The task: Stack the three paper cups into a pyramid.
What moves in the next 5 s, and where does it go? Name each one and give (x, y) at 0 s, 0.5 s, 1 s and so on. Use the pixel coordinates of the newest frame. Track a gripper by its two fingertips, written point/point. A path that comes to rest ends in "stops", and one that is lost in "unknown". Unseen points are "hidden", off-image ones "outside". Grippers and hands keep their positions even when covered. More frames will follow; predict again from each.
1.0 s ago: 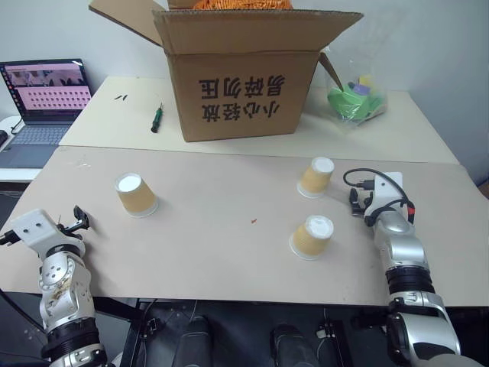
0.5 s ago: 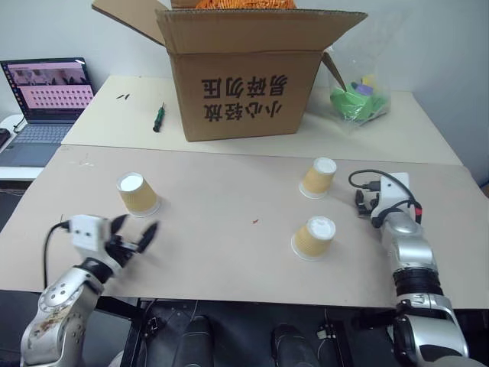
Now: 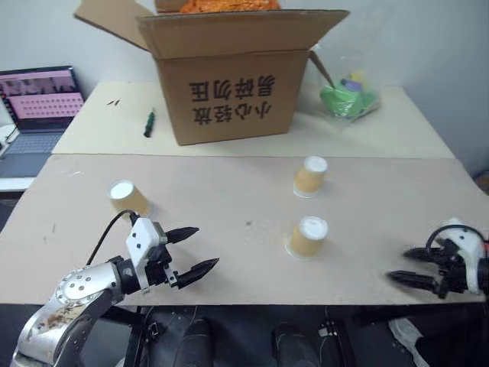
tan paper cup: (306, 238) (313, 241) (309, 242) (246, 218) (212, 208) (214, 206) (205, 206) stops
tan paper cup: (310, 177) (318, 179) (318, 179) hidden (315, 178) (317, 179) (305, 174) (295, 168) (285, 162) (258, 188) (247, 201)
left gripper: (199, 229)/(219, 258) (206, 222)/(225, 252) (207, 216)/(226, 245) (205, 222)/(225, 251) (205, 229)/(224, 258) (203, 231)/(223, 259) (199, 227)/(221, 254) (198, 227)/(220, 254) (197, 227)/(219, 254) (192, 228)/(215, 253) (183, 231)/(209, 253)
right gripper: (386, 274)/(403, 254) (313, 249)/(323, 219) (300, 242)/(309, 216) (234, 216)/(239, 193) (205, 204)/(209, 180) (254, 186)/(264, 158) (298, 184)/(322, 163) (287, 171)/(310, 151) (275, 159)/(299, 139) (250, 179)/(262, 149) (242, 175)/(251, 141)

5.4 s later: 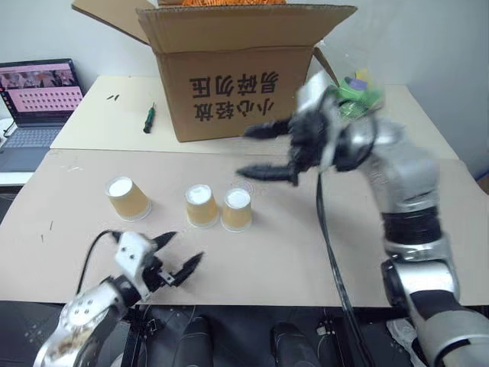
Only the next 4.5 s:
tan paper cup: (129, 199) (129, 199) (130, 198) (134, 196) (186, 140) (220, 135) (221, 162) (221, 169) (221, 175) (222, 177)
left gripper: (176, 232)/(204, 252) (126, 204)/(160, 213) (111, 177)/(146, 185) (118, 174)/(148, 181) (171, 107)/(202, 126) (216, 101)/(237, 128) (207, 133)/(224, 156) (165, 142)/(190, 154) (124, 151)/(156, 153) (83, 172)/(125, 174)
right gripper: (235, 172)/(242, 135) (251, 171)/(262, 135) (255, 188)/(267, 154) (256, 185)/(270, 152) (259, 183)/(274, 153) (264, 185)/(282, 158) (272, 184)/(291, 159) (280, 180)/(301, 157) (288, 176)/(311, 156) (309, 171)/(336, 158)

